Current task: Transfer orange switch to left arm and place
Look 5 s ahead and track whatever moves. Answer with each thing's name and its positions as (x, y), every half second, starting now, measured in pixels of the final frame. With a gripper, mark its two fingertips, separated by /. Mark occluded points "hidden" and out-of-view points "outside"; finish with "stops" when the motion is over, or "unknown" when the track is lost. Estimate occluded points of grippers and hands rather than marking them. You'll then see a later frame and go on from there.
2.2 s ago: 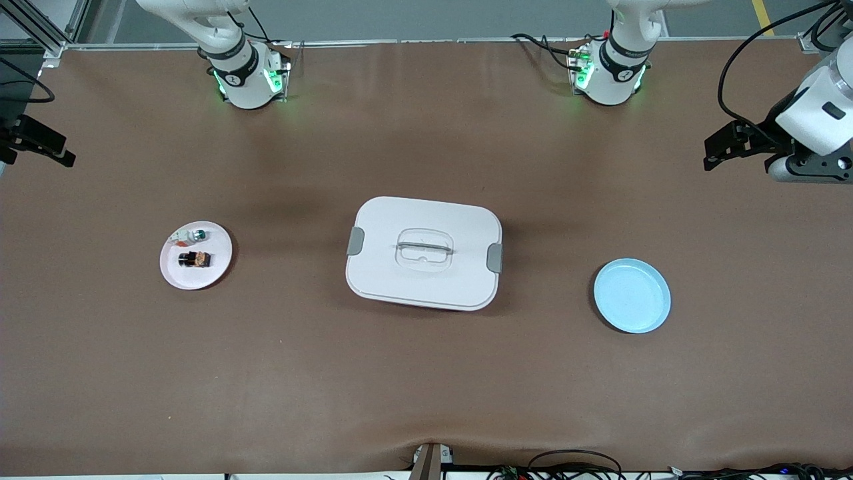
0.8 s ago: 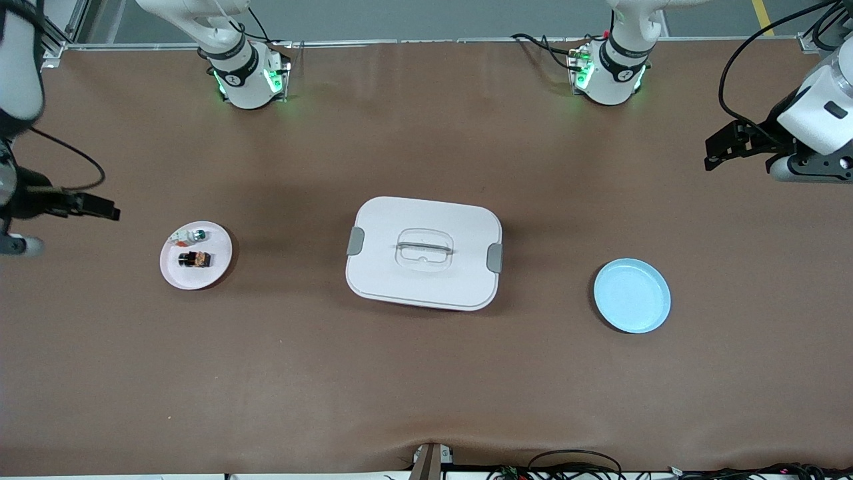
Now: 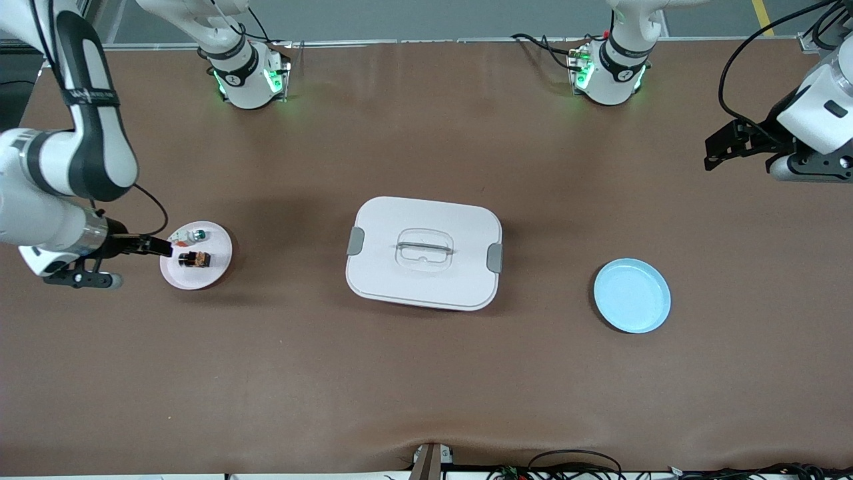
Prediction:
black and orange switch: (195, 259) (195, 259) (195, 259) (195, 259) (195, 253) (205, 241) (264, 237) (339, 232) (414, 227) (435, 226) (440, 227)
robot's left gripper: (708, 166)/(764, 169) (708, 166)/(764, 169) (708, 166)/(764, 169) (709, 166)/(766, 168) (710, 165)/(767, 168) (694, 160)/(747, 166) (649, 139)/(689, 155) (559, 151)/(591, 169) (459, 189)/(493, 204) (433, 222)/(467, 232) (431, 225)/(465, 236)
robot's right gripper: (128, 249)/(167, 252) (160, 256)/(195, 259) (168, 261)/(202, 264) (174, 260)/(205, 263) (180, 253)/(204, 256) (194, 235)/(215, 245) (257, 225)/(273, 246) (341, 217)/(353, 247) (412, 207)/(421, 239) (439, 201)/(446, 235) (440, 203)/(447, 238)

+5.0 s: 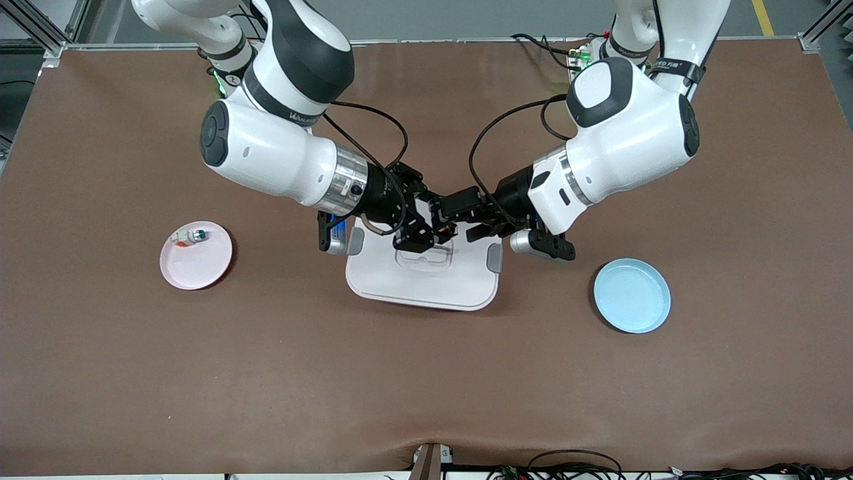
black and orange switch: (440, 227) (442, 229) (445, 231) (450, 231) (455, 231) (502, 204) (578, 164) (647, 167) (687, 201) (677, 238) (660, 263)
robot's left gripper: (431, 225)/(465, 236) (426, 221)/(460, 234) (427, 225)/(453, 236) (430, 228)/(443, 234) (434, 230)/(447, 236) (479, 201)/(492, 208) (566, 157)/(582, 162) (634, 171)/(651, 168) (698, 211)/(708, 198) (682, 257)/(685, 241) (665, 275)/(666, 261)
robot's right gripper: (440, 203)/(447, 238) (440, 206)/(446, 241) (442, 209)/(448, 244) (444, 210)/(449, 245) (430, 207)/(443, 250) (329, 236)/(356, 265) (199, 259)/(239, 267) (113, 244)/(160, 245) (92, 238)/(140, 238) (75, 236)/(123, 237) (41, 228)/(95, 227)

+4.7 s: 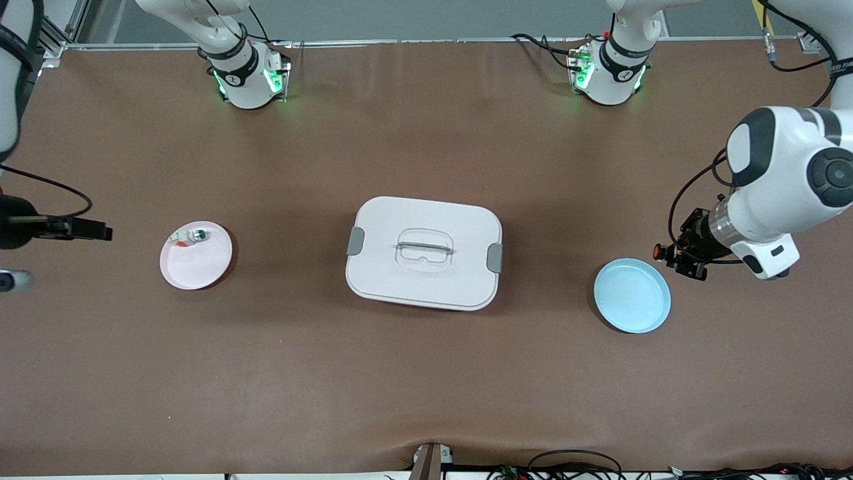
black and orange switch: (668, 253) (654, 271) (641, 280) (634, 284) stops
robot's left gripper: (671, 266)/(673, 251) (656, 282)/(657, 269) (643, 289)/(643, 276) (634, 293)/(634, 281) (634, 295)/(634, 282) (633, 295)/(634, 283) (638, 307)/(639, 277) (640, 301)/(656, 271) (627, 292)/(659, 279) (637, 292)/(675, 289) (677, 282)/(720, 278)
robot's right gripper: (57, 232)/(107, 234) (48, 222)/(103, 219) (26, 212)/(82, 212) (37, 203)/(90, 204) (42, 187)/(93, 187) (42, 186)/(93, 186) (36, 179)/(89, 179) stops

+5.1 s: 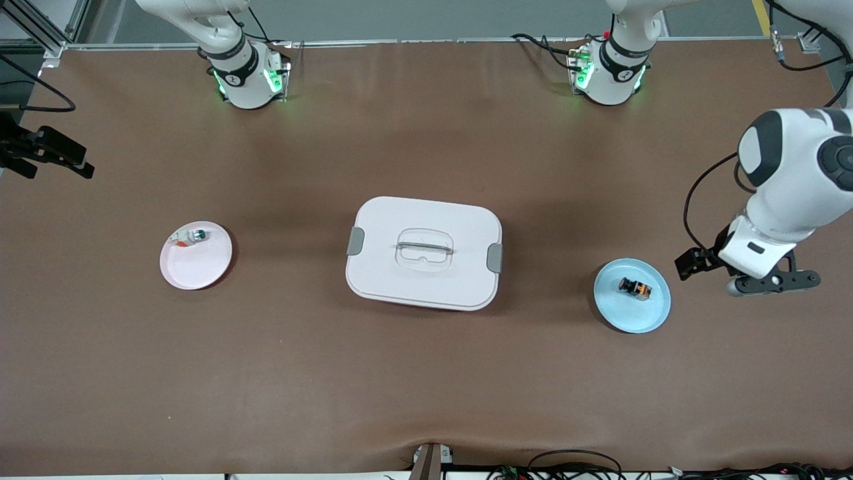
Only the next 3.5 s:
robot's left gripper: (683, 277)/(728, 272) (702, 257)/(750, 251) (696, 251)/(745, 245) (719, 235)/(771, 227) (734, 210)/(788, 202) (742, 199)/(800, 192) (743, 192)/(801, 188) (741, 192)/(799, 187)

